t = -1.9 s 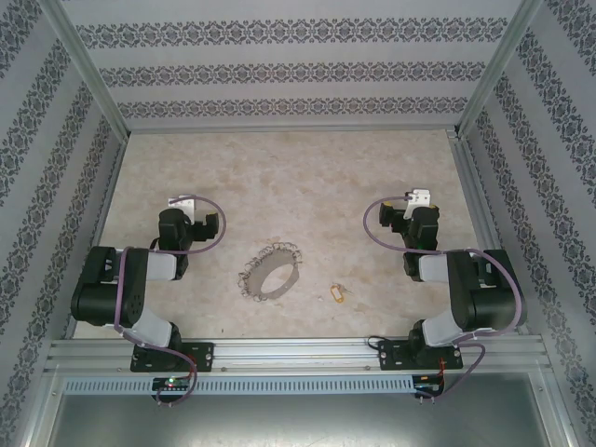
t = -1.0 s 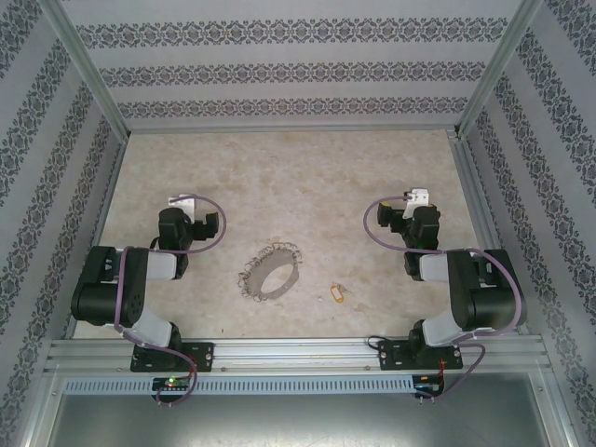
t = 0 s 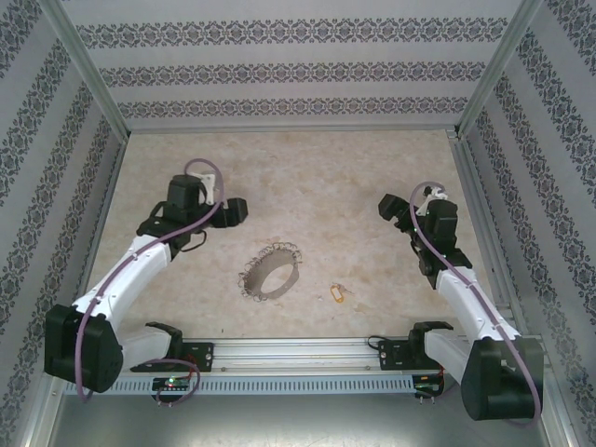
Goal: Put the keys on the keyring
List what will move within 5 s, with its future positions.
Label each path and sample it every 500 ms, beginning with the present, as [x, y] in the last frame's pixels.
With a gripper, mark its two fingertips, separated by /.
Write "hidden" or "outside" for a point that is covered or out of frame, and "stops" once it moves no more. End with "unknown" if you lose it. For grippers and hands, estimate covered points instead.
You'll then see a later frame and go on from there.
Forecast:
robot's left gripper: [218, 207]/[244, 206] [276, 251]/[285, 256] [292, 258]/[297, 263] [291, 256]/[296, 261] [291, 256]/[295, 260] [293, 262]/[297, 266] [293, 265]/[297, 269] [294, 266]/[298, 270] [294, 265]/[299, 270] [294, 261]/[298, 264] [297, 261]/[298, 262]
robot's right gripper: [386, 198]/[411, 211] [370, 217]/[391, 229] [365, 219]/[386, 232] [366, 216]/[386, 229] [368, 215]/[388, 228] stops

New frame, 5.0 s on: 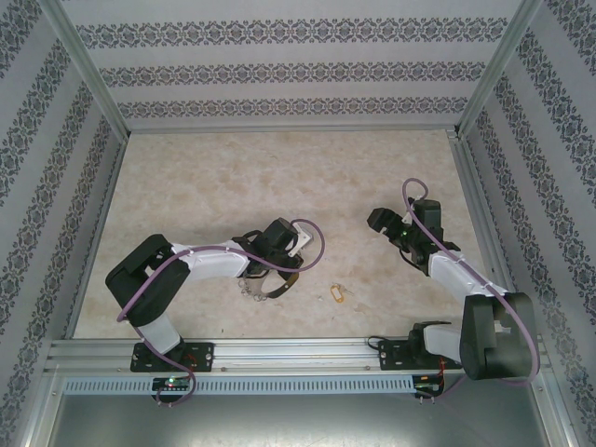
robot's right gripper: [372, 217]/[391, 231] [373, 218]/[390, 230] [372, 224]/[383, 233] [366, 228]/[377, 236] [347, 259]/[355, 263] [335, 274]/[343, 275] [333, 281]/[341, 282] [334, 283]/[340, 283] stops

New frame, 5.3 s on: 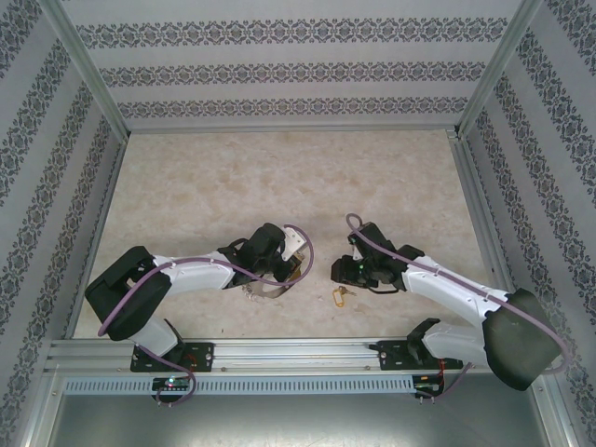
key with yellow tag: [342, 295] [342, 295] [342, 295] [341, 295] [340, 290] [337, 276] [335, 262] [330, 256] [322, 260] [316, 261] [314, 258]
robot's right gripper: [334, 276]/[345, 278] [339, 281]/[346, 287] [338, 287]/[346, 293] [336, 284]/[343, 291] [337, 287]/[340, 290] [339, 287]/[340, 287] [340, 261]/[340, 261] [331, 247]/[332, 247] [320, 253]/[320, 253] [316, 258]/[316, 258] [312, 254]/[312, 254]

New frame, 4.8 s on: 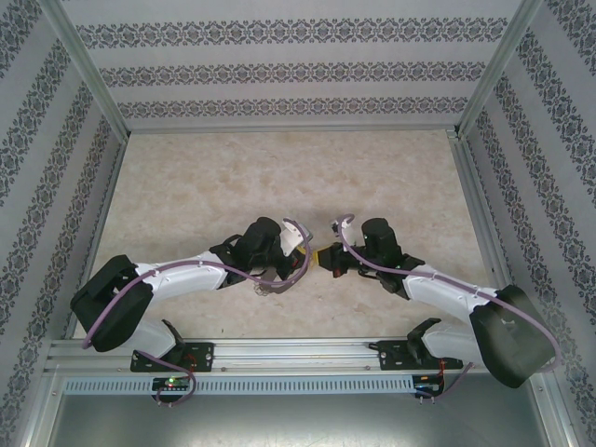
key with yellow tag: [315, 259] [314, 257] [313, 256] [313, 254] [312, 261] [312, 263] [313, 272] [316, 285] stops
robot's left gripper: [307, 255]/[307, 256] [307, 255]/[307, 256] [307, 255]/[307, 255] [307, 253]/[307, 253] [307, 253]/[307, 253] [307, 253]/[307, 253] [309, 250]/[309, 251] [300, 246]/[303, 249] [309, 262]/[313, 266] [308, 266]/[311, 269] [307, 270]/[309, 272]
robot's right gripper: [313, 255]/[313, 255] [312, 254]/[312, 254] [312, 252]/[312, 252] [314, 249]/[314, 249] [311, 257]/[311, 257] [311, 256]/[311, 256] [314, 256]/[314, 255] [321, 262]/[327, 262] [330, 264]/[337, 265] [324, 263]/[329, 264] [318, 267]/[321, 267]

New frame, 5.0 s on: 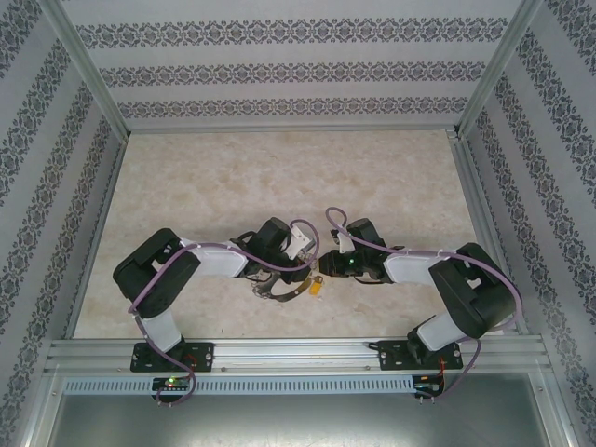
robot's left gripper: [307, 270]/[309, 272] [308, 269]/[310, 271] [312, 265]/[314, 267] [311, 270]/[311, 271] [303, 257]/[308, 260] [293, 253]/[300, 257] [293, 251]/[300, 255] [293, 251]/[301, 256] [293, 251]/[301, 256] [289, 251]/[297, 256] [285, 254]/[293, 259]
robot's right gripper: [318, 267]/[321, 267] [318, 267]/[320, 267] [318, 266]/[319, 266] [320, 264]/[321, 264] [316, 260]/[321, 261] [310, 262]/[314, 262] [311, 262]/[314, 263] [312, 264]/[312, 264] [310, 263]/[310, 263] [306, 263]/[306, 263] [302, 261]/[306, 258]

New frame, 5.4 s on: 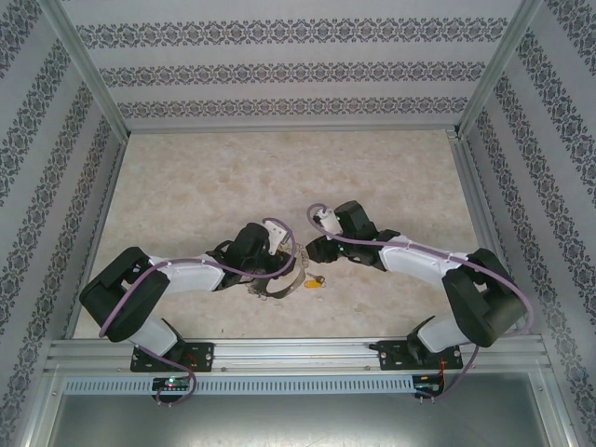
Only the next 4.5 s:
robot's left gripper: [285, 254]/[294, 259] [291, 250]/[300, 256] [293, 252]/[302, 257] [296, 256]/[304, 261] [297, 257]/[305, 262] [299, 256]/[306, 261] stops
robot's right gripper: [307, 250]/[316, 245] [309, 265]/[317, 262] [307, 269]/[312, 267] [310, 264]/[312, 264] [311, 264]/[312, 264] [311, 264]/[313, 263] [319, 255]/[323, 254] [314, 253]/[318, 252] [313, 252]/[318, 251] [312, 257]/[316, 256]

